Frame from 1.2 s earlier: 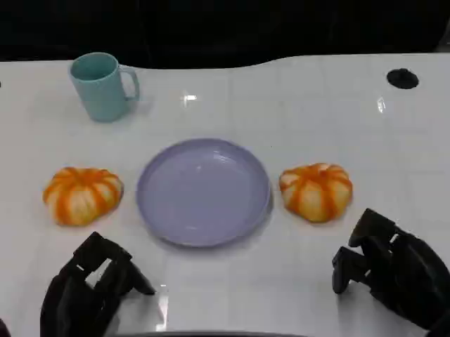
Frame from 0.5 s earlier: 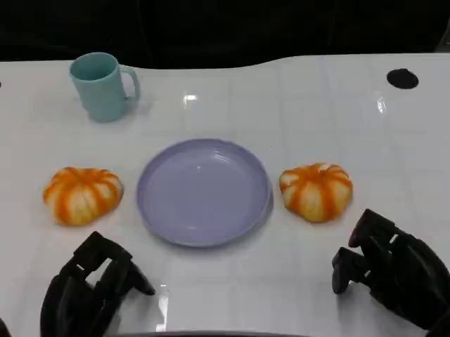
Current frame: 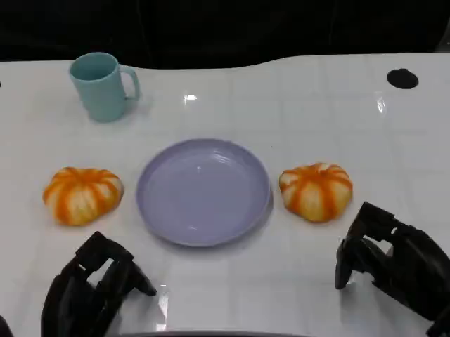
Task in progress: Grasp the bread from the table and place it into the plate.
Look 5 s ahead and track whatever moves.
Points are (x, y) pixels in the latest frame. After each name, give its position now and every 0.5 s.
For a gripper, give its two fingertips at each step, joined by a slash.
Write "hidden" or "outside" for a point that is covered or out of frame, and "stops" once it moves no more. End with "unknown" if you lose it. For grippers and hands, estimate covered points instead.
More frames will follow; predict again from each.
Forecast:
orange striped bread roll: (316, 192) (316, 192) (316, 192) (316, 192) (316, 192) (315, 192) (314, 194) (315, 196) (294, 191) (257, 181) (220, 172)
left gripper: (154, 293)/(131, 261) (154, 294)/(131, 261) (154, 294)/(131, 262) (155, 294)/(131, 262) (154, 295)/(129, 263) (153, 296)/(129, 264) (157, 299)/(133, 267) (159, 301)/(135, 269) (160, 302)/(136, 270) (162, 304)/(138, 271) (165, 305)/(141, 272)
right gripper: (339, 286)/(345, 247) (337, 268)/(329, 217) (334, 250)/(313, 188) (332, 232)/(297, 158) (330, 225)/(296, 159) (327, 231)/(295, 169) (320, 228)/(292, 179) (316, 225)/(296, 186) (295, 220)/(276, 182) (259, 213)/(240, 173) (224, 205)/(203, 163)

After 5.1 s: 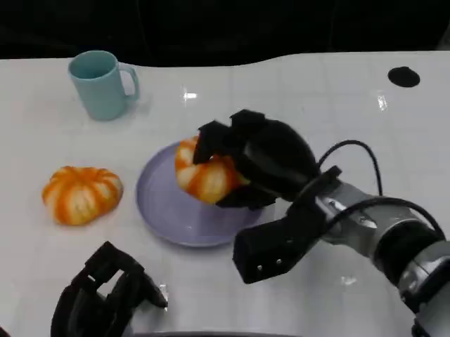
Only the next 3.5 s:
orange striped bread roll: (212, 170) (203, 181) (200, 189) (196, 199) stops
right gripper: (217, 204)/(196, 161) (211, 212)/(186, 175) (209, 212)/(179, 170) (197, 209)/(164, 149) (197, 198)/(166, 129) (247, 211)/(217, 140) (316, 235)/(278, 223) (326, 279)/(334, 242)

